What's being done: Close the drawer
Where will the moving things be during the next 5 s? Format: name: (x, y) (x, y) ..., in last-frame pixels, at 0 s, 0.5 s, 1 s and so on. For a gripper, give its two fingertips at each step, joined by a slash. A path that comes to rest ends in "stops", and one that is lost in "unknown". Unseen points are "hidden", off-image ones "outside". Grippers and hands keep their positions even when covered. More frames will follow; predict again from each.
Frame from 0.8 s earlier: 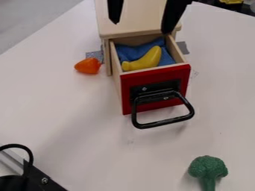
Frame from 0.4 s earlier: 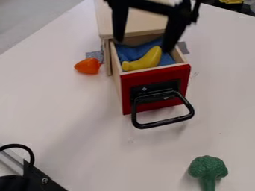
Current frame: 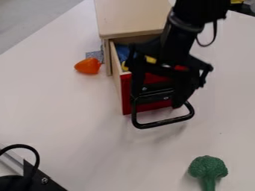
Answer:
red-fronted wooden drawer: (151, 78) (151, 78) (146, 71) (146, 71) (146, 70) (146, 70) (146, 70) (146, 70) (145, 69) (145, 67) (144, 62)
black robot gripper: (135, 97)/(176, 108) (131, 126)/(167, 135) (126, 85)/(167, 83) (125, 68)/(162, 66) (124, 50)/(157, 49) (130, 74)/(168, 74) (119, 83)/(152, 88) (118, 70)/(151, 72) (117, 68)/(149, 72) (118, 65)/(149, 70) (120, 55)/(151, 60)

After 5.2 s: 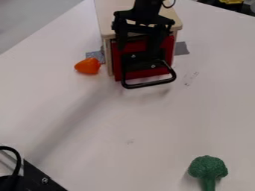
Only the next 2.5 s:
black robot gripper: (121, 50)/(152, 55) (119, 51)/(151, 55) (123, 49)/(158, 52) (135, 24)/(175, 26) stops

